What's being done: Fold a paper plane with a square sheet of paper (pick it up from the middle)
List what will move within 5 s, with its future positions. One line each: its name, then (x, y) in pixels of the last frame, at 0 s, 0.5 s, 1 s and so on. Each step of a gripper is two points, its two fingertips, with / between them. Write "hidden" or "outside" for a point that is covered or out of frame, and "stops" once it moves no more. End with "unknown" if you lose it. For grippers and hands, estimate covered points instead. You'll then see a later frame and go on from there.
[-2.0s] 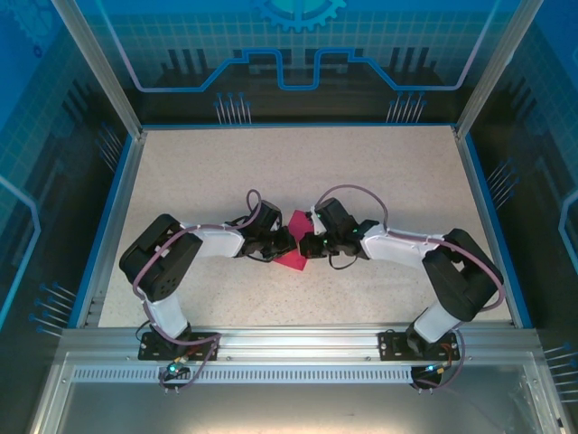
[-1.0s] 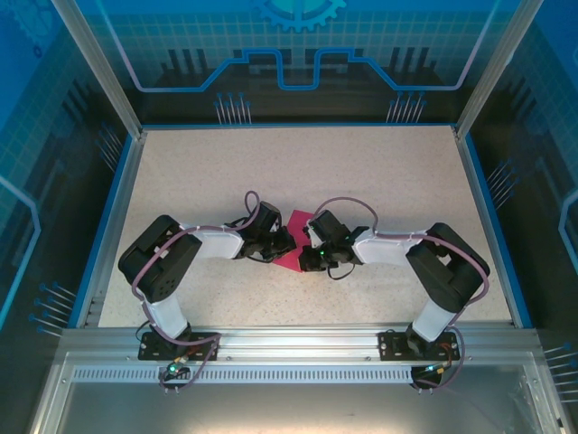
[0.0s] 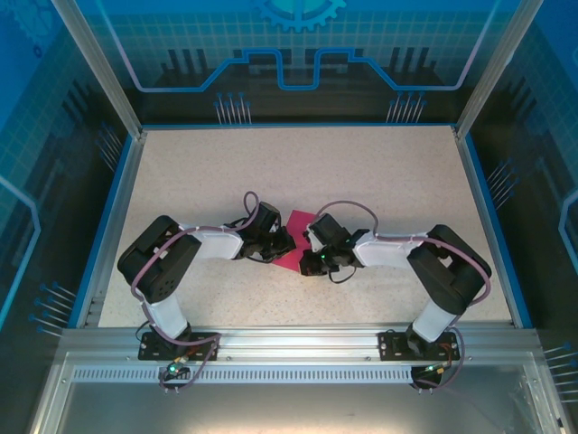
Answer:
robot's left gripper: (292, 249)/(292, 248) (292, 249)/(292, 248) (291, 249)/(292, 248) (287, 244)/(288, 243) (283, 234)/(285, 233) (288, 224)/(291, 223) (292, 242)/(293, 241) (291, 244)/(292, 244) (290, 244)/(292, 244) (290, 244)/(292, 244) (286, 234)/(294, 230)
robot's right gripper: (302, 271)/(302, 271) (302, 266)/(302, 266) (301, 268)/(301, 268) (302, 269)/(302, 269) (302, 268)/(302, 268) (303, 268)/(303, 268) (301, 260)/(301, 260) (296, 255)/(296, 255) (300, 265)/(300, 265) (306, 276)/(306, 276) (306, 246)/(309, 246)

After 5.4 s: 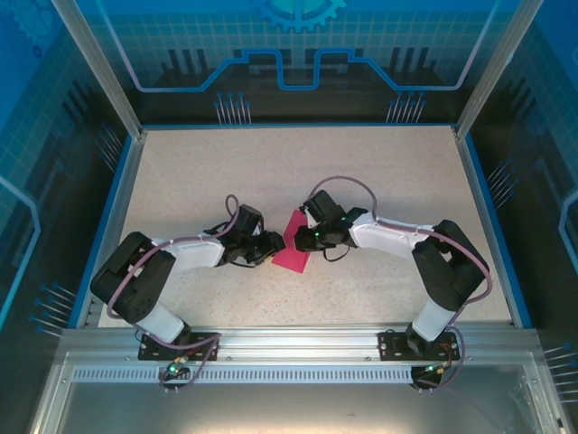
red paper sheet: (296, 243) (296, 243) (296, 242) (296, 242) (296, 242) (291, 232) (261, 222) (224, 223) (235, 230) (253, 228) (262, 227)
robot's left gripper: (274, 253)/(283, 247) (282, 252)/(291, 245) (291, 249)/(298, 244) (288, 251)/(296, 246) (293, 247)/(298, 244) (294, 241)/(294, 241) (261, 220)/(261, 220) (232, 220)/(232, 220) (254, 231)/(255, 232) (267, 237)/(275, 239) (279, 227)/(294, 229)
robot's right gripper: (299, 244)/(302, 244) (306, 246)/(309, 246) (307, 245)/(309, 245) (308, 245)/(310, 245) (308, 245)/(309, 245) (311, 231)/(320, 233) (333, 221)/(358, 226) (345, 227)/(372, 234) (357, 229)/(383, 239) (358, 231)/(383, 242) (348, 234)/(373, 244)

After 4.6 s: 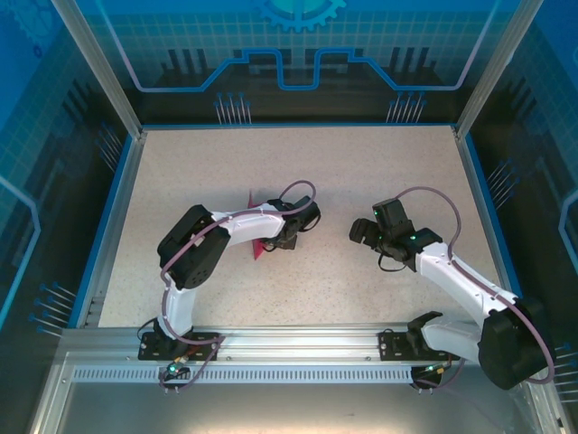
red paper sheet: (257, 227) (263, 227) (266, 229) (267, 230) (267, 230) (267, 231) (268, 235) (268, 240) (268, 245) stops
robot's left gripper: (269, 237)/(278, 240) (276, 221)/(294, 223) (240, 238)/(259, 228) (241, 237)/(259, 226) (253, 237)/(266, 229) (257, 238)/(268, 230) (259, 254)/(270, 246) stops
robot's right gripper: (357, 231)/(383, 242) (341, 235)/(367, 243) (285, 238)/(307, 241) (274, 242)/(293, 247) (278, 245)/(298, 249) (282, 248)/(302, 252) (286, 251)/(303, 255) (281, 259)/(295, 262) (279, 267)/(292, 270) stops

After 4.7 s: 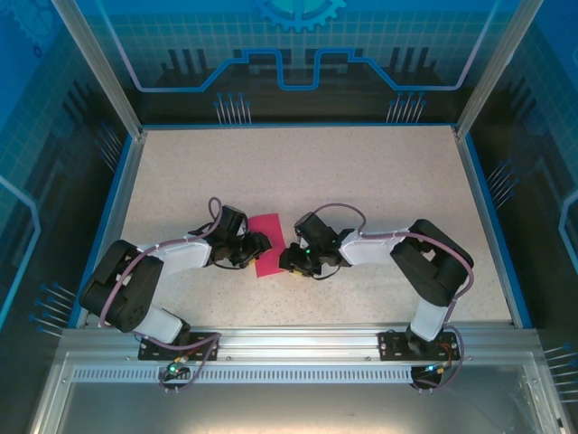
red paper sheet: (268, 245) (268, 245) (270, 245) (276, 248) (283, 251) (281, 250) (276, 246) stops
robot's left gripper: (257, 257)/(268, 249) (257, 257)/(268, 249) (257, 257)/(268, 249) (259, 249)/(271, 241) (264, 239)/(273, 234) (266, 247)/(273, 243) stops
robot's right gripper: (281, 267)/(290, 270) (284, 266)/(289, 268) (284, 264)/(285, 264) (299, 267)/(299, 267) (304, 269)/(304, 269) (299, 265)/(299, 265) (283, 255)/(283, 255) (279, 257)/(279, 257) stops

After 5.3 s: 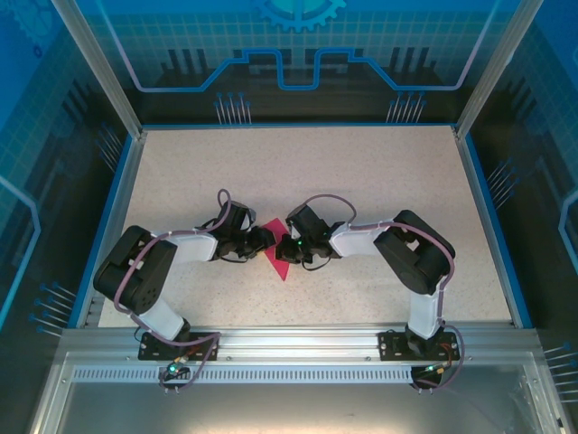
robot's left gripper: (267, 247)/(274, 243) (254, 235)/(263, 228) (251, 242)/(259, 236) (262, 246)/(267, 242) (272, 253)/(272, 253) stops
robot's right gripper: (277, 257)/(277, 257) (270, 255)/(278, 257) (272, 256)/(278, 257) (278, 257)/(278, 257) (279, 257)/(279, 257) (279, 257)/(279, 257) (277, 257)/(277, 257) (282, 268)/(282, 268) (284, 273)/(284, 273) (285, 278)/(285, 278) (286, 280)/(286, 280)

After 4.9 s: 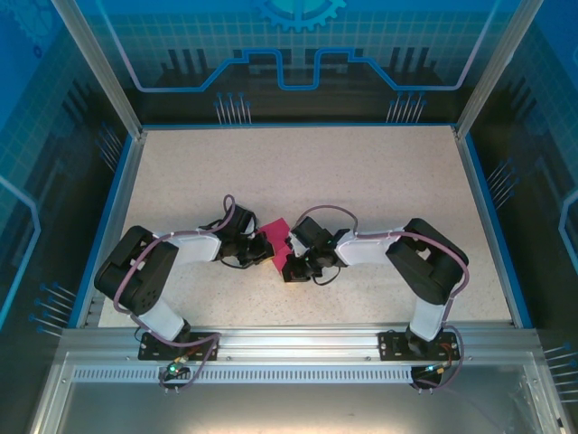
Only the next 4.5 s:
robot's left gripper: (272, 256)/(272, 256) (272, 256)/(272, 256) (276, 251)/(277, 250) (269, 262)/(271, 261) (277, 265)/(278, 264) (277, 270)/(277, 270) stops
robot's right gripper: (285, 280)/(285, 280) (287, 258)/(287, 258) (287, 259)/(287, 259) (284, 257)/(284, 257) (282, 257)/(282, 257) (281, 255)/(281, 255) (287, 252)/(287, 252) (288, 253)/(288, 253) (288, 253)/(288, 253) (290, 249)/(290, 249)

